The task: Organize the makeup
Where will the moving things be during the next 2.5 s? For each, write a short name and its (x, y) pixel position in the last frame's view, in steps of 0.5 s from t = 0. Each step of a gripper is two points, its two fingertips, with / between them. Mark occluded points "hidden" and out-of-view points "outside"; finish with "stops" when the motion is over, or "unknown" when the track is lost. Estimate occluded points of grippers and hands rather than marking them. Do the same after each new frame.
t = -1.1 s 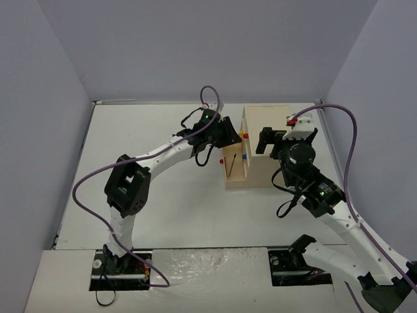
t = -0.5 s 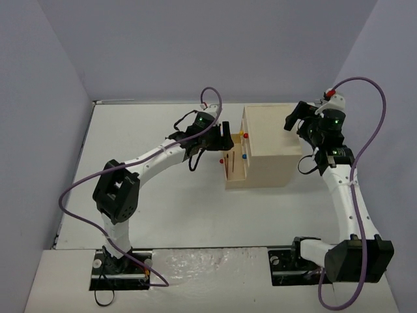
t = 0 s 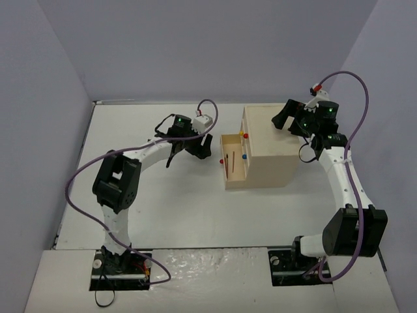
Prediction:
wooden drawer with red knob: (236, 162) (240, 162) (250, 161) (255, 161) stops
robot's left gripper: (200, 148)/(210, 154) (219, 149)/(225, 158) (234, 148)/(240, 157) (229, 146)/(239, 153) (174, 106)/(194, 110) (85, 122)/(118, 118)
robot's right gripper: (273, 120)/(293, 125) (272, 121)/(291, 126) (271, 121)/(290, 126) (272, 121)/(291, 126) (297, 100)/(324, 105) (319, 117)/(353, 124)

